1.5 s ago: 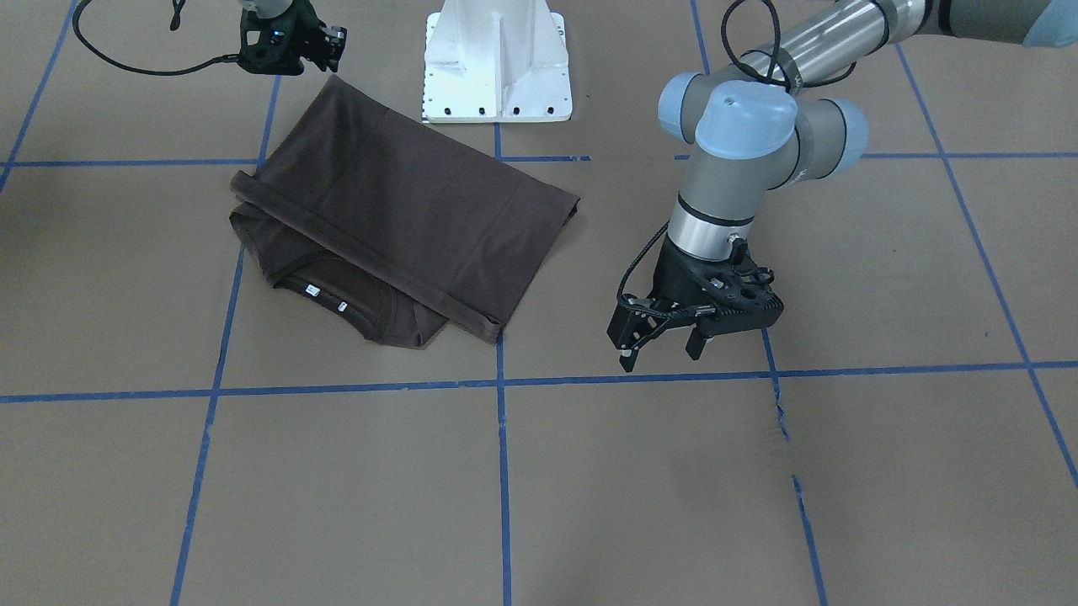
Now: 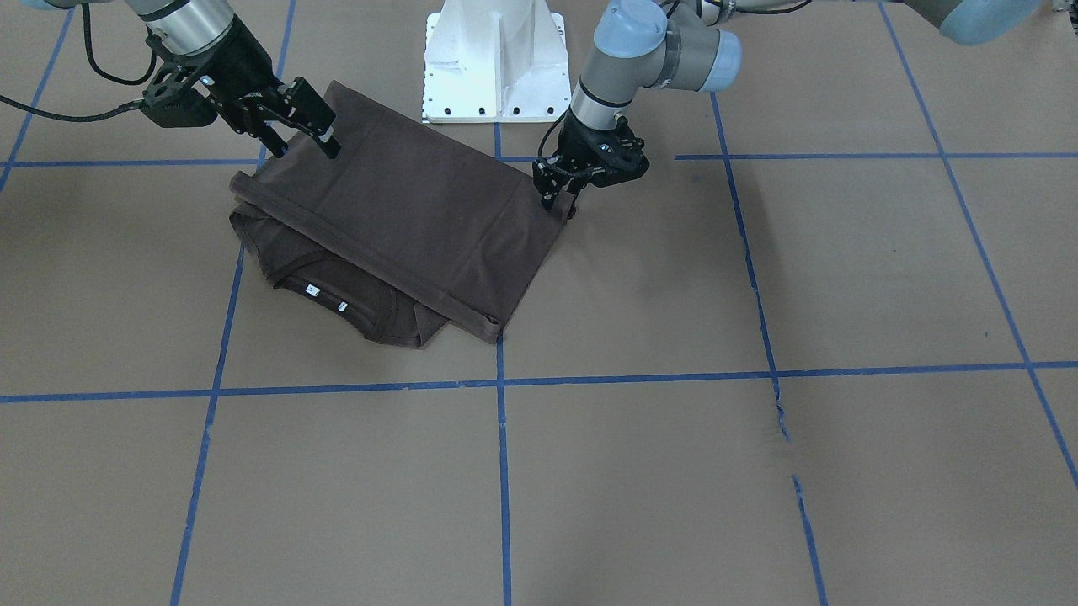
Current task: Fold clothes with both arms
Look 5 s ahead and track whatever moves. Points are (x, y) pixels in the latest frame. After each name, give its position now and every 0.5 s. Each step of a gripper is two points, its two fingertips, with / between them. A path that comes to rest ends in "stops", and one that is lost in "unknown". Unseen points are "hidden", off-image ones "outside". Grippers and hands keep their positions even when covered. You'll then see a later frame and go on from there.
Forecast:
dark brown T-shirt: (398, 219) (437, 257) (476, 295) (511, 336) (518, 346) (524, 353) stops
robot's left gripper: (571, 201)/(542, 208) (556, 206)/(555, 206) (616, 293)/(614, 293) (649, 430)/(648, 430) (647, 485)/(626, 489) (693, 482)/(628, 490) (735, 409)/(668, 409) (752, 369)/(685, 366) stops
robot's right gripper: (337, 156)/(288, 157) (335, 157)/(286, 157) (334, 158)/(285, 158) (332, 164)/(283, 164) (344, 183)/(294, 181) (375, 210)/(321, 206) (433, 237)/(374, 234) (485, 226)/(427, 223) (489, 227)/(435, 224) (476, 227)/(422, 225) (457, 230)/(403, 227)

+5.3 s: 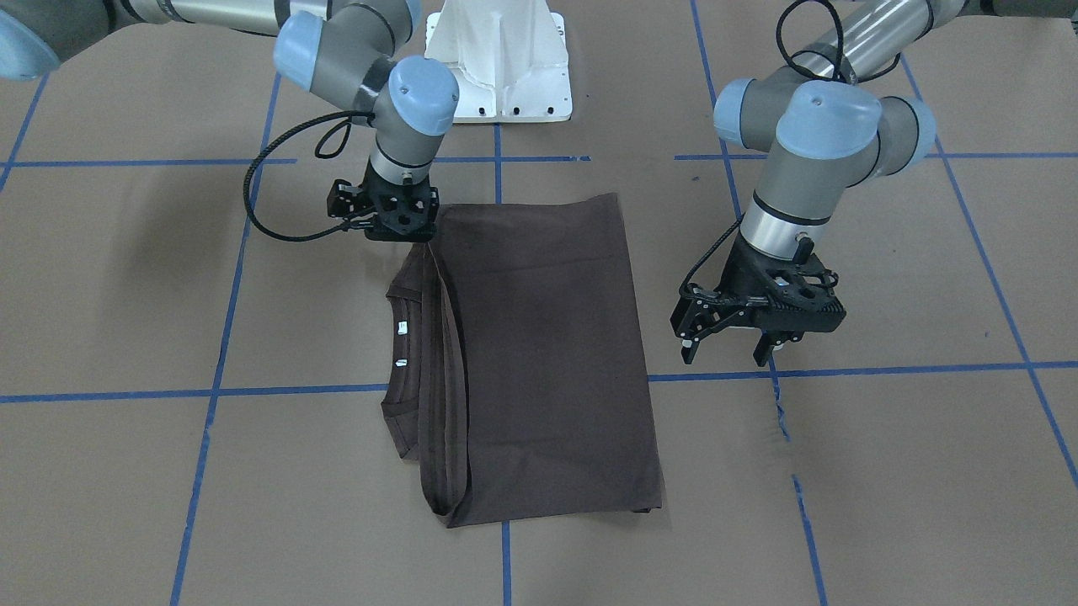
robot's left gripper: (754, 364)/(688, 361) (750, 362)/(683, 359) (751, 362)/(684, 358) (752, 363)/(686, 359) (752, 364)/(685, 360) (751, 364)/(685, 360) (746, 362)/(680, 358) (698, 300)/(643, 301) (638, 211)/(596, 222) (620, 197)/(585, 209) (620, 200)/(588, 211)
robot's right gripper: (407, 233)/(350, 230) (385, 246)/(322, 247) (443, 301)/(380, 306) (471, 325)/(410, 330) (465, 326)/(406, 330) (451, 331)/(391, 334) (409, 334)/(346, 337) (410, 304)/(344, 307) (414, 284)/(349, 289) stops

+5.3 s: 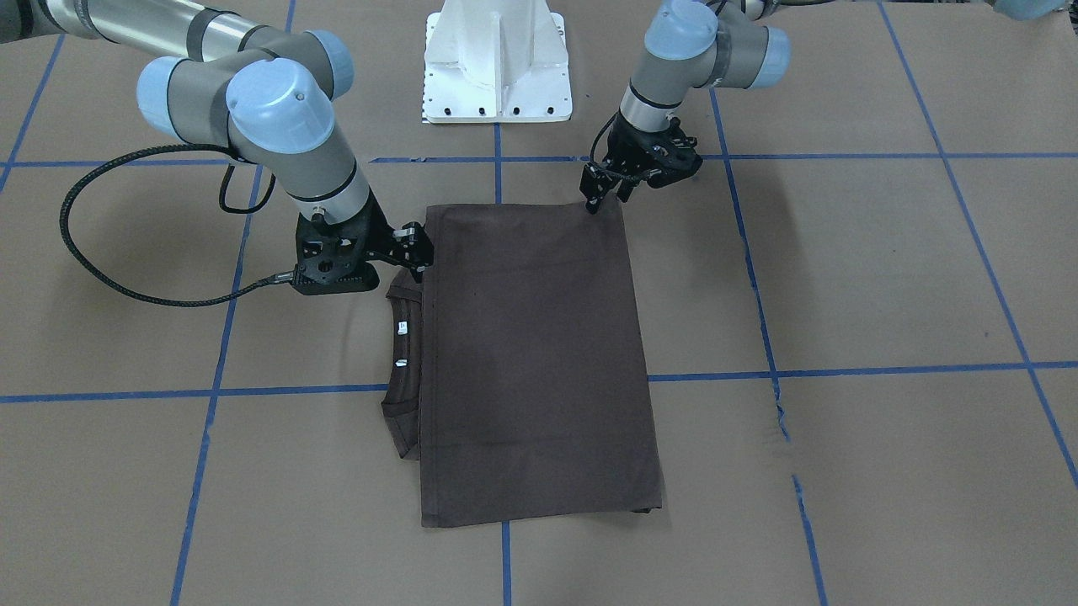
dark brown T-shirt: (527, 357) (527, 357) (527, 357) (526, 356) (526, 355) (526, 355) (526, 355) (523, 354) (520, 348) (517, 324) (509, 267)
robot's left gripper: (620, 201)/(590, 212) (607, 207)/(601, 210) (601, 201)/(600, 201) (601, 195)/(600, 196) (599, 194)/(598, 194) (598, 194)/(597, 195) (599, 195)/(598, 195) (600, 196)/(599, 196) (600, 196)/(599, 196) (589, 159)/(588, 159) (571, 106)/(570, 106)
robot's right gripper: (420, 280)/(356, 285) (419, 280)/(356, 285) (423, 277)/(361, 278) (452, 259)/(400, 244) (455, 245)/(409, 224) (456, 243)/(410, 222) (452, 243)/(416, 226) (443, 241)/(428, 234) (442, 237)/(440, 236) (433, 205)/(431, 204) (430, 154)/(428, 153)

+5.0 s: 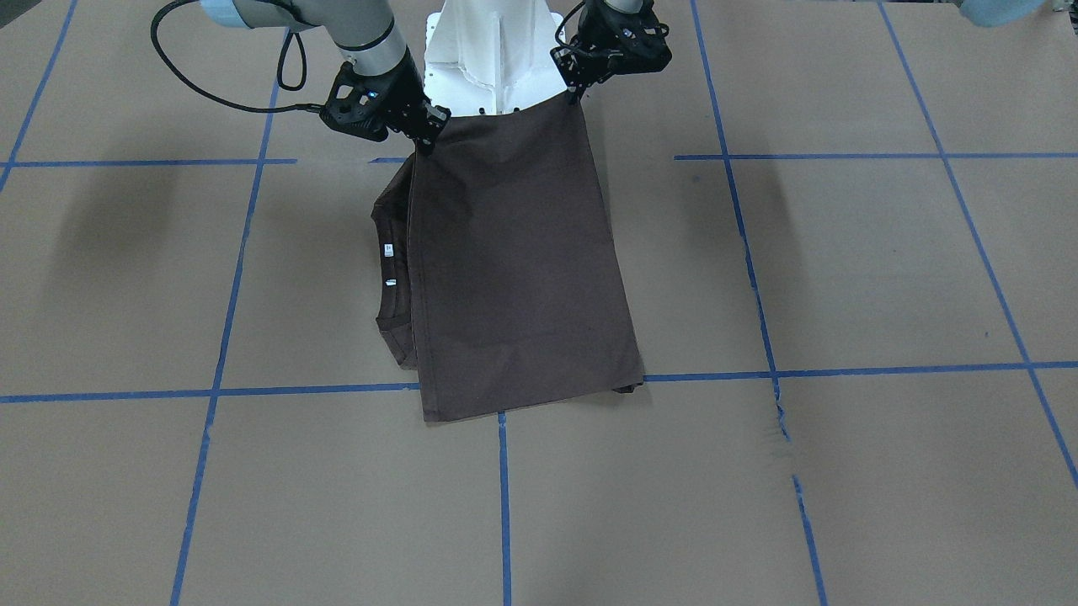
dark brown T-shirt: (509, 263) (511, 285) (514, 307) (515, 323) (515, 335) (513, 352) (512, 362) stops
robot's left gripper: (571, 104)/(570, 104) (575, 129)/(573, 129) (591, 196)/(590, 196) (596, 252)/(595, 252) (609, 302)/(608, 303) (668, 428)/(651, 434) (751, 467)/(688, 484) (847, 412)/(778, 414) outside/(997, 319) outside outside
robot's right gripper: (431, 154)/(429, 153) (431, 197)/(429, 197) (433, 266)/(431, 266) (443, 306)/(441, 305) (450, 342)/(448, 341) (445, 440)/(411, 422) (415, 477)/(348, 451) (205, 487)/(127, 474) outside outside outside

